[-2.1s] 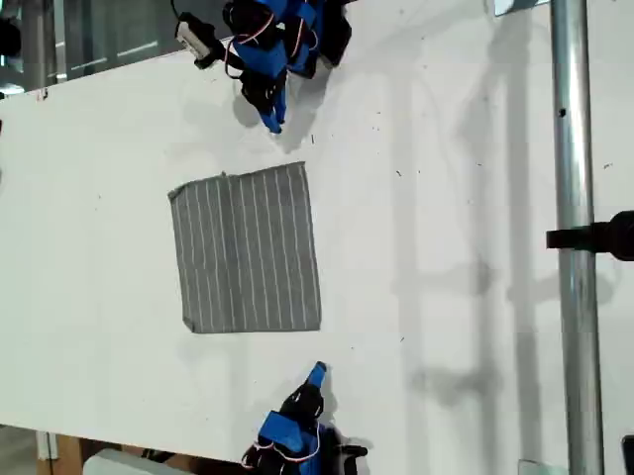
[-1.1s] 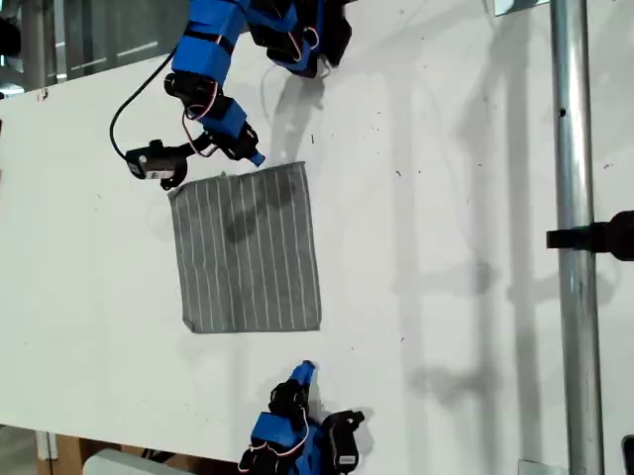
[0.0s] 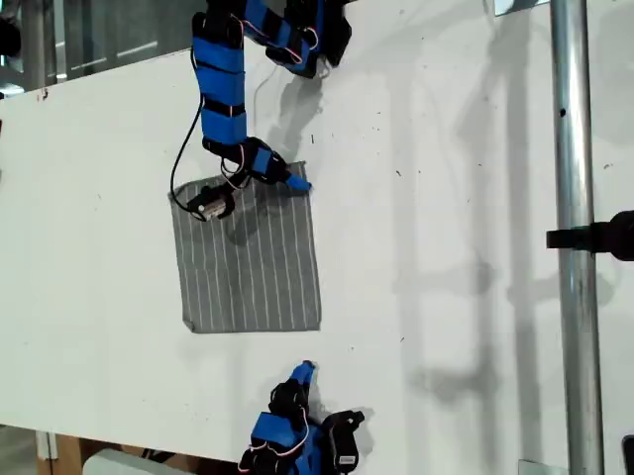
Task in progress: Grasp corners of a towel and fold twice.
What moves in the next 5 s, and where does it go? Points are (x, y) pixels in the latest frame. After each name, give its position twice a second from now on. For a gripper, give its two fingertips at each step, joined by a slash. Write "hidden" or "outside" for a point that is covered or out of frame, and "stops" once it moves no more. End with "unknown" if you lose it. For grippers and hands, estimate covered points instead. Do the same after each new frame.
gray striped towel: (247, 251) (245, 249) (245, 248) (245, 248) (245, 248) (245, 248) (245, 248) (246, 248) (241, 249) (283, 241) (265, 242)
robot's left gripper: (309, 359)/(309, 360) (306, 358)/(306, 358) (282, 341)/(282, 342) (281, 316)/(263, 332) (312, 310)/(291, 325) (308, 304)/(288, 320) (291, 304)/(274, 322) (300, 305)/(285, 320) (301, 304)/(300, 304) (332, 317)/(332, 318) (253, 304)/(253, 304)
robot's right gripper: (279, 162)/(298, 182) (276, 166)/(277, 167) (277, 167)/(277, 167) (278, 168)/(278, 168) (279, 168)/(279, 168) (279, 168)/(280, 168) (279, 168)/(280, 168) (280, 167)/(280, 168) (278, 166)/(279, 166) (314, 150)/(314, 150) (237, 150)/(237, 150)

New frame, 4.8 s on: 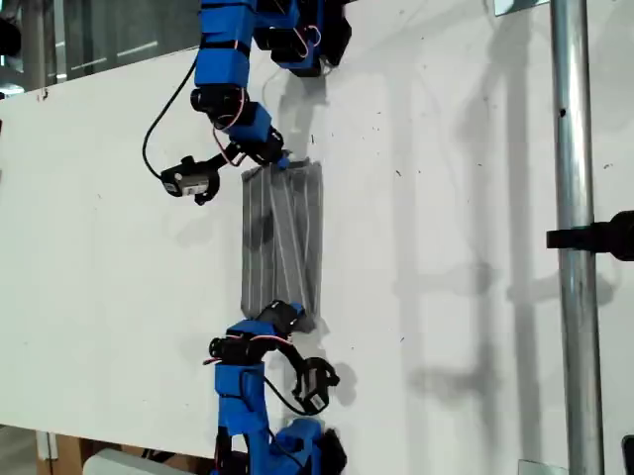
gray striped towel: (281, 242) (245, 243) (261, 246) (267, 250) (272, 249) (272, 249) (271, 259) (274, 215) (275, 189) (277, 206) (274, 211)
robot's left gripper: (300, 310)/(299, 311) (226, 301)/(226, 302) (267, 309)/(267, 309) (271, 321)/(260, 343) (259, 357)/(252, 385) (306, 357)/(301, 363) (309, 359)/(304, 364) (309, 359)/(304, 364) (311, 360)/(306, 364) (315, 361)/(310, 365) (317, 360)/(312, 365)
robot's right gripper: (275, 152)/(275, 153) (215, 146)/(215, 146) (266, 154)/(267, 154) (269, 140)/(282, 164) (251, 119)/(251, 132) (256, 150)/(257, 181) (259, 184)/(261, 208) (263, 146)/(263, 147) (251, 159)/(251, 160) (261, 195)/(261, 209) (194, 186)/(191, 197)

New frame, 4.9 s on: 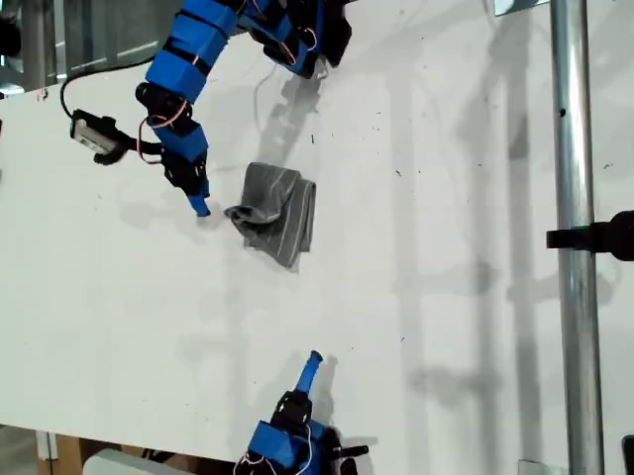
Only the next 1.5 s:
robot's right gripper: (201, 192)/(199, 204) (207, 154)/(206, 158) (271, 122)/(271, 122) (295, 118)/(290, 128)

